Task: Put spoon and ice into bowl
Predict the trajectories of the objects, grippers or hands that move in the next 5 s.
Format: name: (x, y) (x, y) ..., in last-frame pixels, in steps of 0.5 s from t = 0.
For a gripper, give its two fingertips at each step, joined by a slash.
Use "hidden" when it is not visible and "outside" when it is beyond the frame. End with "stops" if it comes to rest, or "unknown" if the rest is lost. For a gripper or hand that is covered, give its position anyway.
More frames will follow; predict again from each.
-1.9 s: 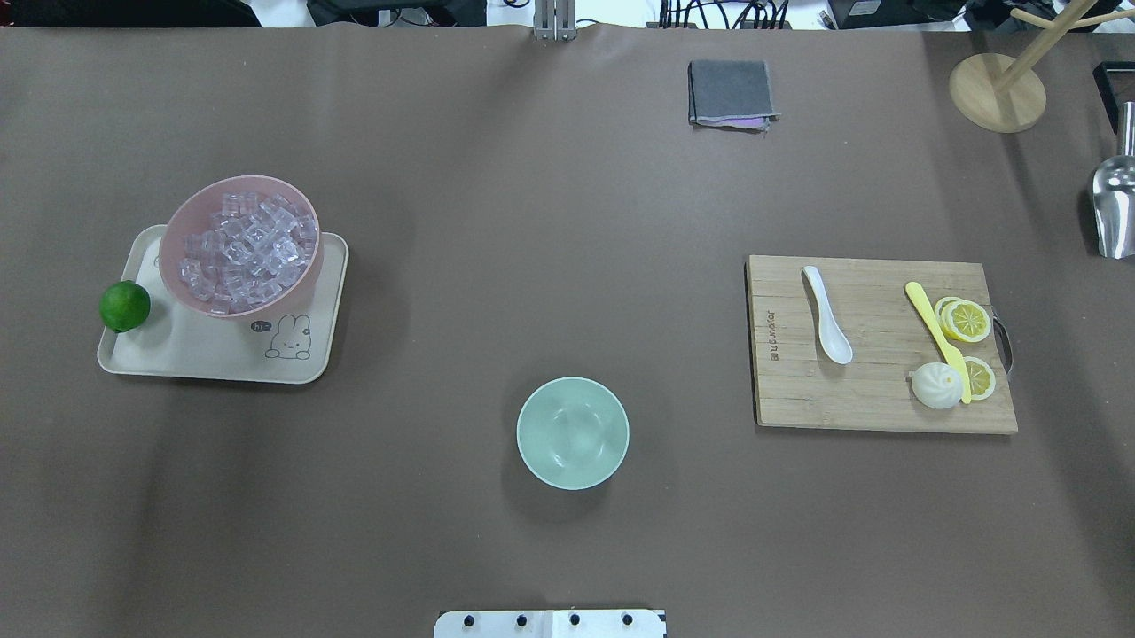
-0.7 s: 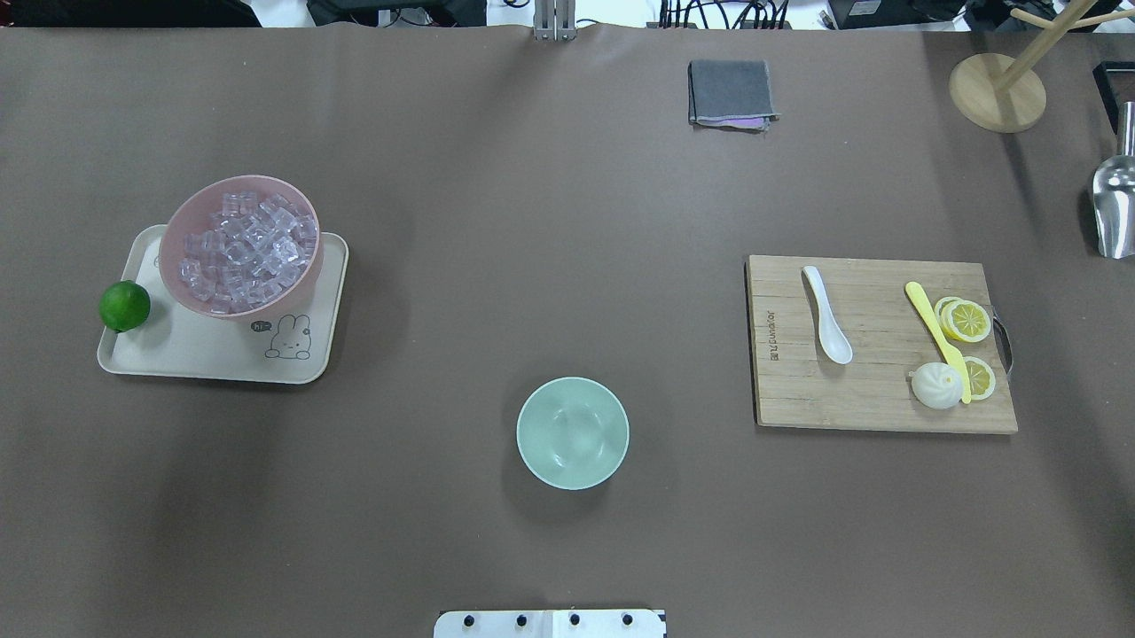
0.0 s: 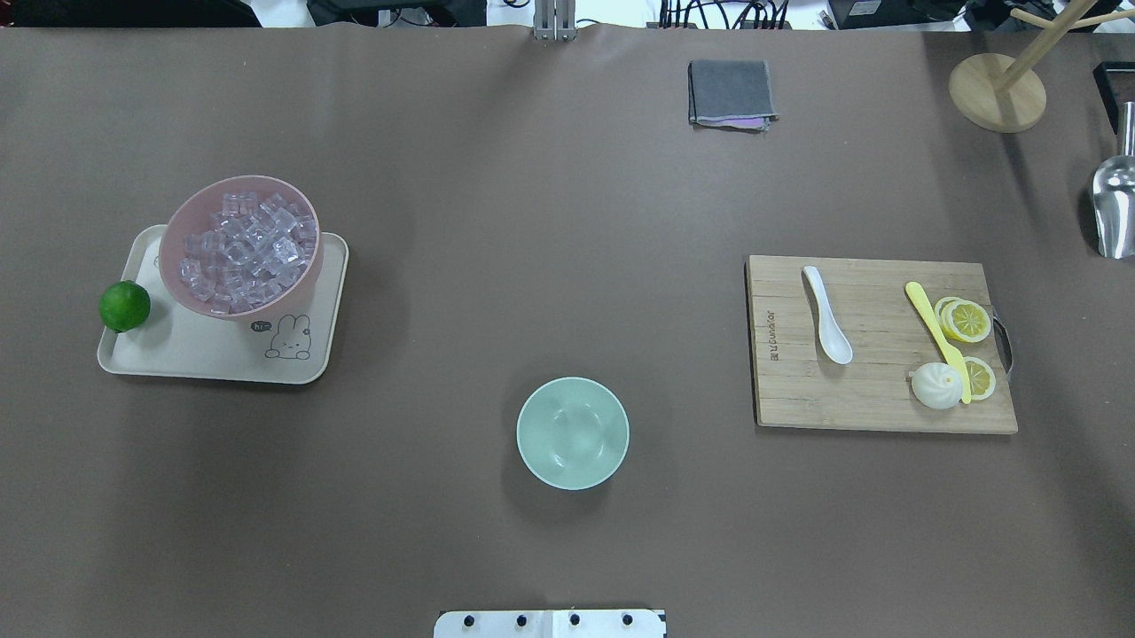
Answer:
clear ice cube: (286, 264) (286, 264) (286, 264) (286, 264) (286, 264) (286, 264) (286, 264) (288, 264) (289, 262) (285, 256) (315, 239)
robot's left gripper: outside outside (8, 129)/(65, 156) (178, 182)/(234, 211) (243, 216)/(293, 249) (255, 222)/(301, 251) (258, 230)/(299, 255) (267, 239)/(302, 262) (277, 244)/(298, 258) (280, 244)/(296, 254) (302, 229)/(318, 238)
robot's right gripper: outside outside outside (1066, 210)/outside (998, 232)/(1072, 231) (989, 234)/(1063, 233) stops

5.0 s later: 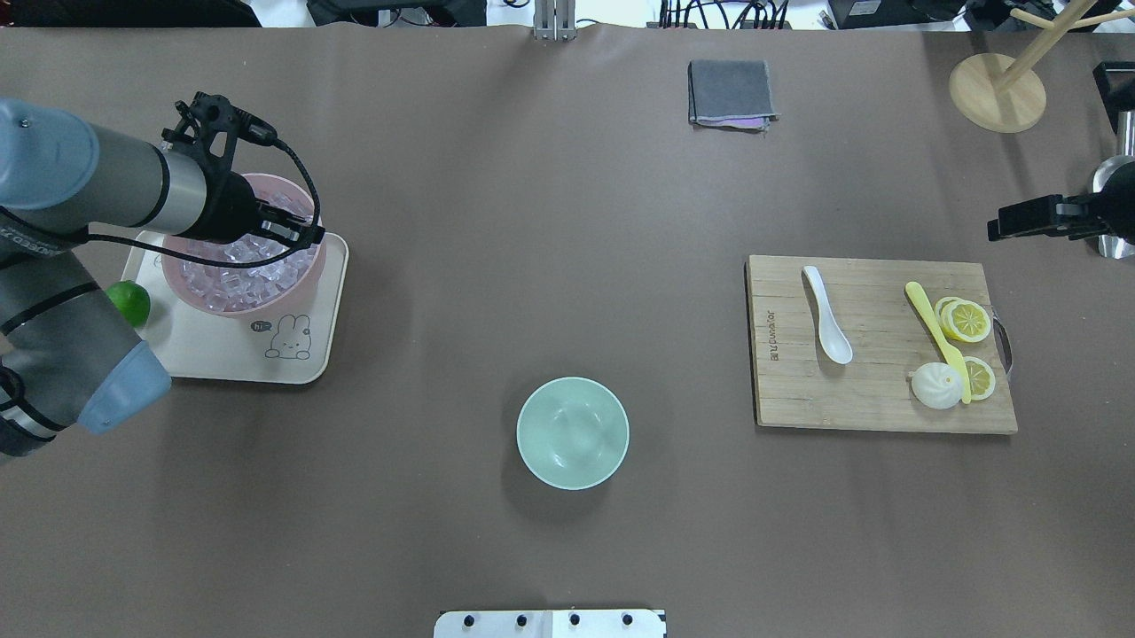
clear ice cube: (317, 237) (405, 265) (516, 378) (562, 420) (587, 436) stops
robot's left gripper: (305, 227)/(322, 236) (397, 265)/(414, 269) (506, 372)/(524, 376) (556, 411)/(574, 415) (556, 417)/(597, 427) (504, 332)/(562, 342) (280, 213)/(330, 227) (9, 136)/(57, 166) outside stops
robot's right gripper: (985, 234)/(1059, 232) (984, 234)/(1057, 232) (981, 234)/(1054, 232) (980, 234)/(1053, 231) (978, 234)/(1051, 231) (965, 234)/(1038, 231) (902, 248)/(974, 244) (840, 263)/(909, 257) (799, 280)/(864, 272) (794, 291)/(849, 285) (799, 291)/(835, 290)

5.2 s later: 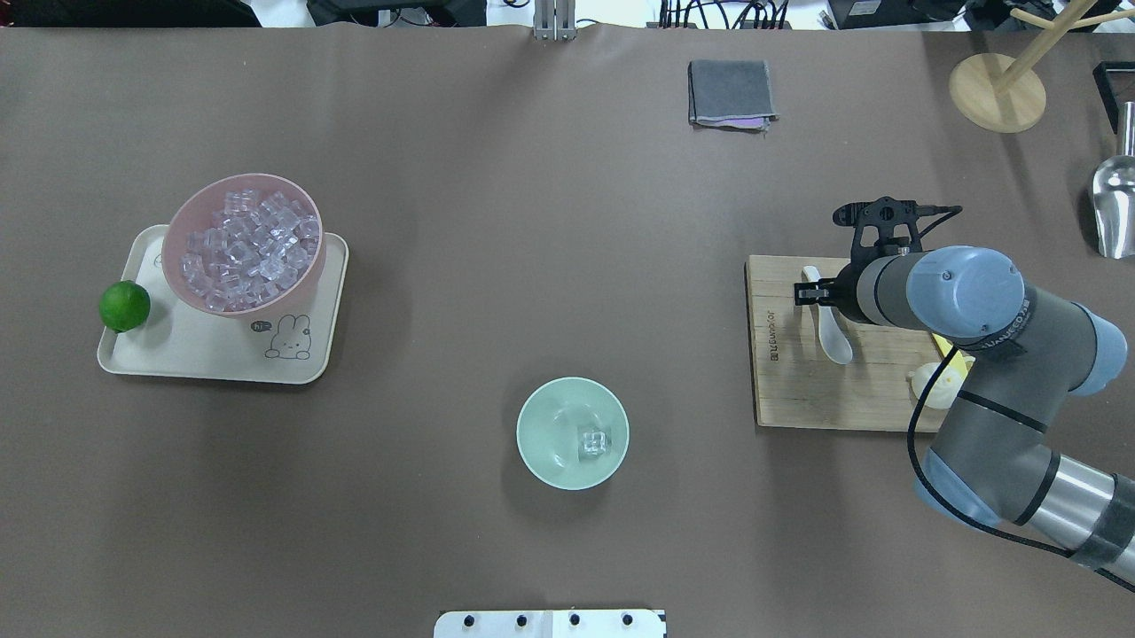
white ceramic spoon: (828, 319) (817, 321) (764, 335) (711, 349) (672, 360) hidden hidden hidden hidden (584, 422) (584, 422)
robot's right gripper: (798, 293)/(831, 292) (803, 296)/(817, 295) (792, 290)/(803, 290) (738, 290)/(751, 295) (666, 340)/(677, 348) (637, 371)/(648, 380) (618, 378)/(627, 387) (611, 365)/(638, 385) (608, 304)/(677, 337) (659, 235)/(733, 257) (797, 181)/(877, 179)

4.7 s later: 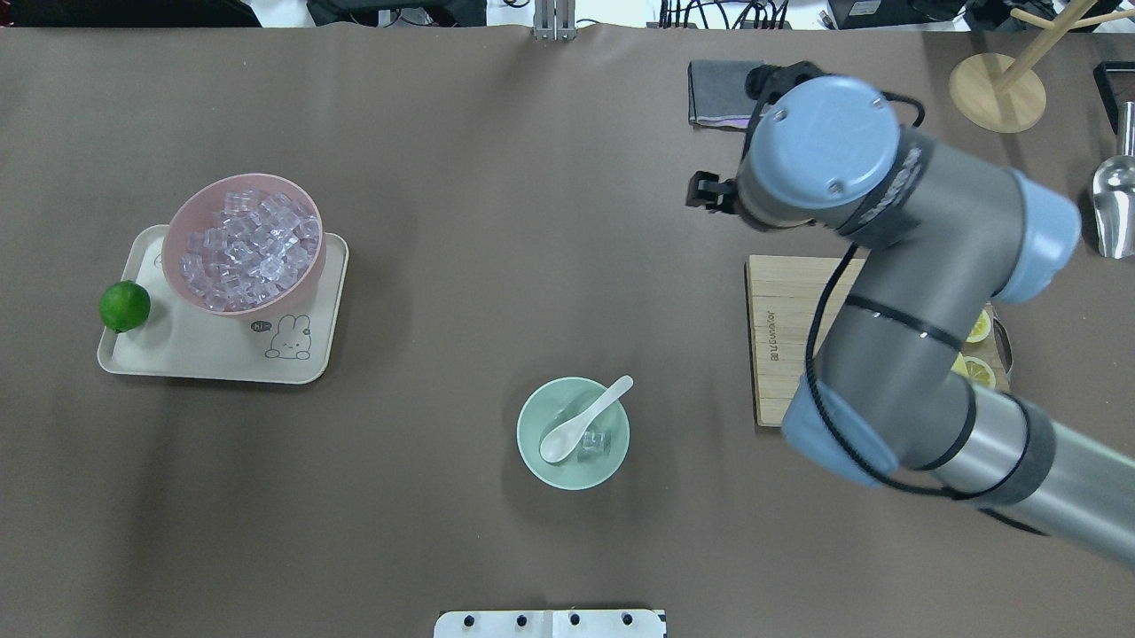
robot's right gripper: (714, 208)/(792, 219) (884, 169)/(965, 159) (1071, 189)/outside outside outside outside outside outside stops

